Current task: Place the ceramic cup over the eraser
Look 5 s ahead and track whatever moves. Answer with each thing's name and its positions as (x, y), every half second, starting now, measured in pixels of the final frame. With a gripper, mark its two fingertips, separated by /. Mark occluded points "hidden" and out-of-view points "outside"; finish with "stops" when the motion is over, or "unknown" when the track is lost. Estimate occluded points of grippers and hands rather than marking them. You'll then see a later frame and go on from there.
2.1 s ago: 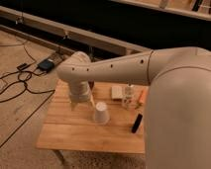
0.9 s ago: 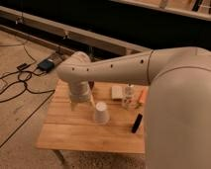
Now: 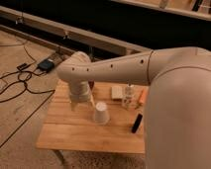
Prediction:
white ceramic cup: (101, 114) (101, 114) (101, 114) (101, 114) (101, 114) (101, 114) (101, 114) (101, 114) (102, 113) (103, 112) (108, 109)
robot's right gripper: (74, 111)/(95, 109) (74, 111)/(95, 109) (76, 111)/(97, 108) (85, 110)/(104, 106) (90, 107)/(109, 104) (93, 107)/(111, 105) (94, 110)/(112, 107) (93, 112)/(110, 109) (99, 110)/(105, 110) (103, 107)/(105, 107) (109, 104)/(111, 104)

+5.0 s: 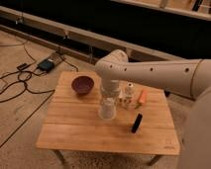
white ceramic cup: (108, 109) (116, 106) (128, 103) (133, 104) (133, 112) (137, 115) (139, 116) (138, 119) (137, 121) (136, 123) (135, 126)
robot's right gripper: (109, 104)/(111, 104) (116, 100)/(118, 100) (130, 97)/(131, 97) (134, 99)/(136, 99) (134, 105)/(136, 106) (139, 108)/(141, 109) (142, 110)/(144, 110) (141, 113)/(143, 114) (141, 115)/(142, 115) (137, 118)/(138, 118) (137, 121)/(139, 121)

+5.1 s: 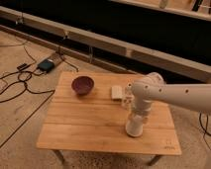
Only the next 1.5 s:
robot's right gripper: (137, 121)/(139, 121) (129, 119)/(145, 124) (126, 118)/(149, 126) (126, 119)/(149, 127)

